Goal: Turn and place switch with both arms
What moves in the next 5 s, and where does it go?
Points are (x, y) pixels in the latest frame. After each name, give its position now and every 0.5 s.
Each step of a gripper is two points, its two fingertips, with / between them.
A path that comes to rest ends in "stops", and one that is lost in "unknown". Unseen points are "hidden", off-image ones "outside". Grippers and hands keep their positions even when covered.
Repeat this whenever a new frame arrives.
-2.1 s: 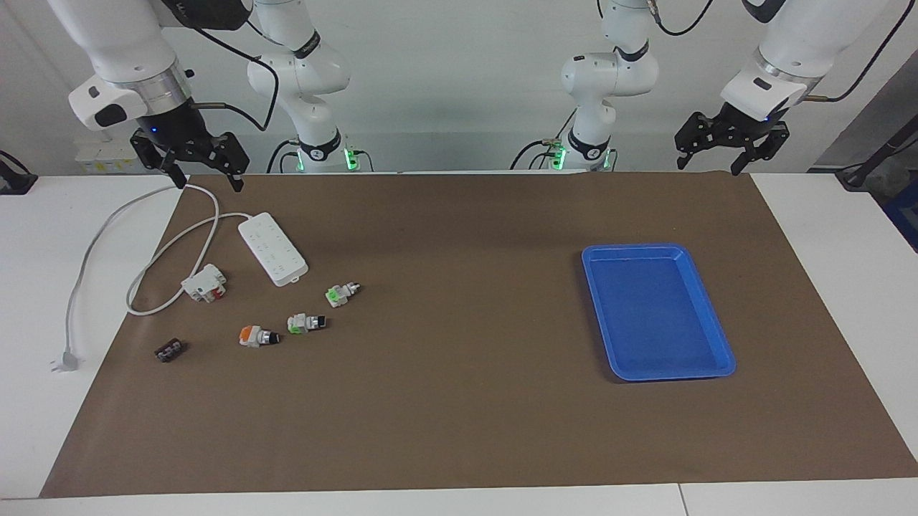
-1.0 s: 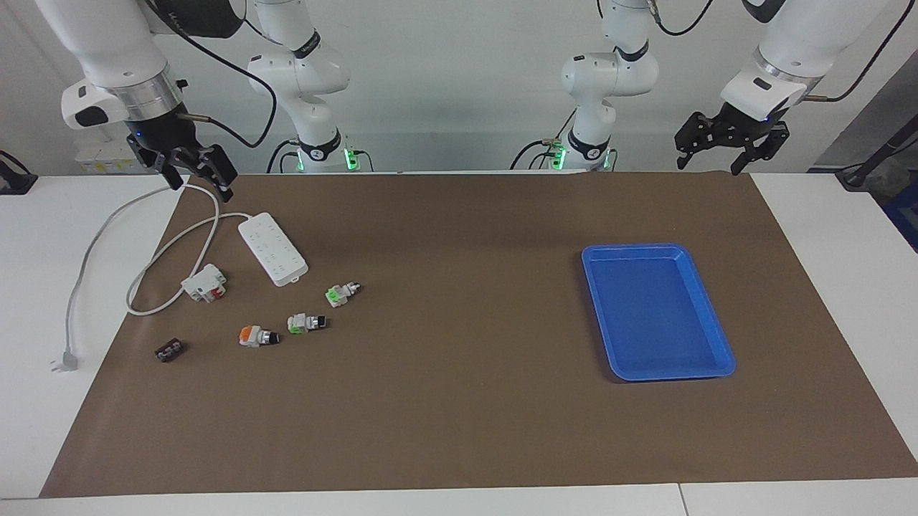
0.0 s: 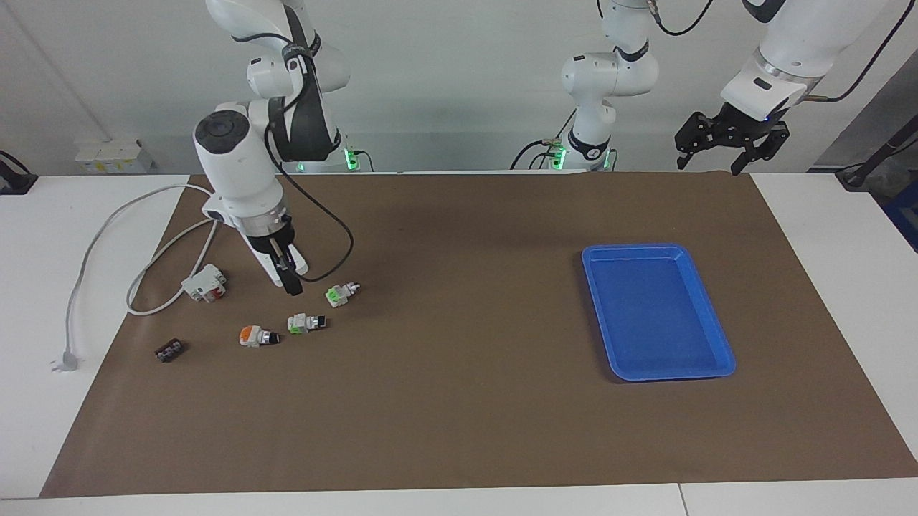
white and green rotary switch: (341, 294) (341, 294) (341, 294) (343, 293) (344, 292) (344, 290) (428, 253) (501, 204) (522, 182) stops
robot's left gripper: (684, 164)/(735, 169) (684, 164)/(735, 169) (684, 164)/(735, 169) (684, 164)/(735, 169) (684, 164)/(735, 169) (684, 164)/(735, 169) (680, 161)/(730, 166) (661, 167)/(711, 173) (618, 164)/(653, 175) (585, 154)/(620, 168) (566, 151)/(609, 167)
robot's right gripper: (285, 260)/(298, 292) (323, 279)/(334, 309) (329, 271)/(340, 301) (331, 278)/(340, 307) (336, 284)/(341, 305) (339, 286)/(343, 299) (422, 251)/(424, 265) (508, 191)/(511, 205) (515, 178)/(521, 192) stops

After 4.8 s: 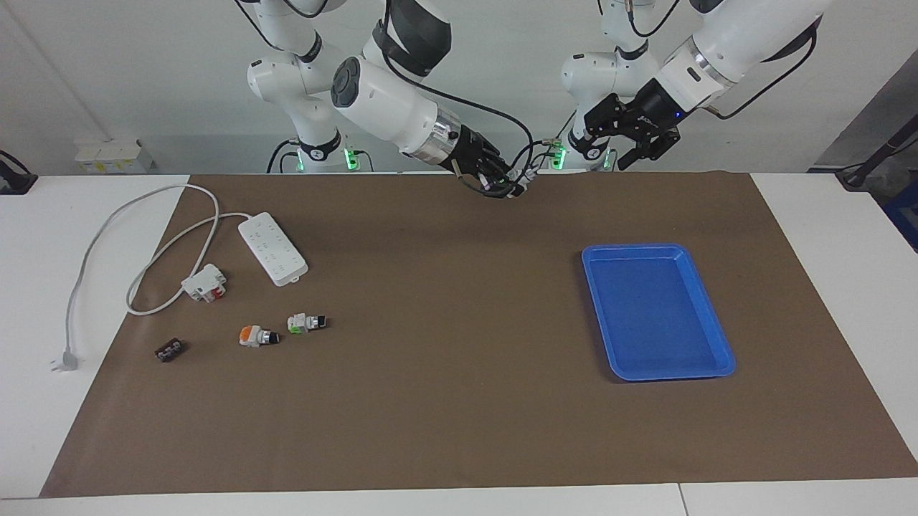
robot's left gripper: (574, 148)/(615, 164) (557, 164)/(587, 172) (536, 173)/(561, 182) (532, 166)/(551, 175) (531, 163)/(546, 171) (533, 167)/(545, 174) (532, 167)/(540, 171) (533, 167)/(537, 169) stops

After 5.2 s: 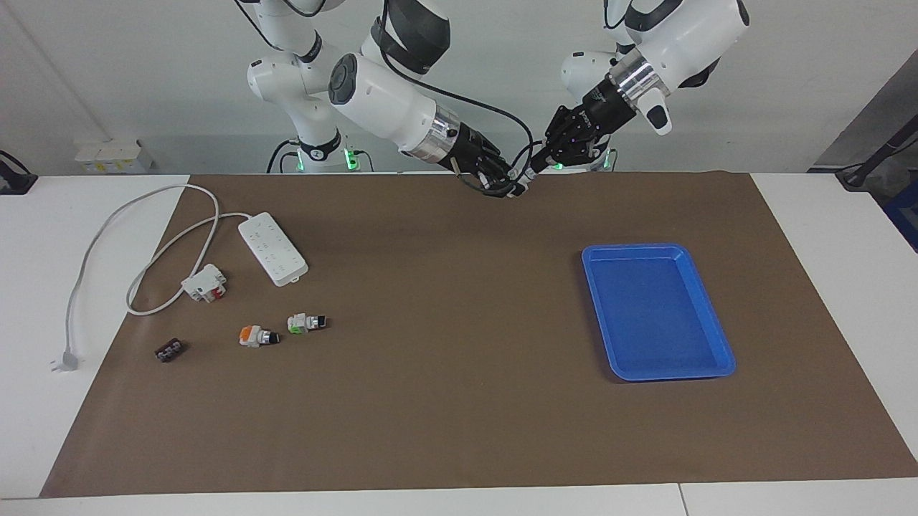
white and green rotary switch: (524, 179) (524, 181) (532, 187) (561, 212) (594, 231) (619, 252) (624, 269) stops
robot's left gripper: (536, 168)/(535, 165) (536, 168)/(535, 165) (551, 176)/(550, 173) (572, 196)/(573, 194) (603, 215)/(606, 213) (628, 239)/(632, 239) (631, 257)/(636, 257) (625, 257)/(649, 259) (639, 235)/(682, 241) (668, 182)/(721, 189) (684, 170)/(737, 176)
robot's right gripper: (516, 177)/(521, 191) (515, 176)/(521, 193) (505, 168)/(519, 199) (501, 170)/(518, 198) (452, 201)/(480, 215) (341, 221)/(380, 231) (215, 200)/(262, 207) (183, 183)/(232, 190) (190, 179)/(240, 185) stops

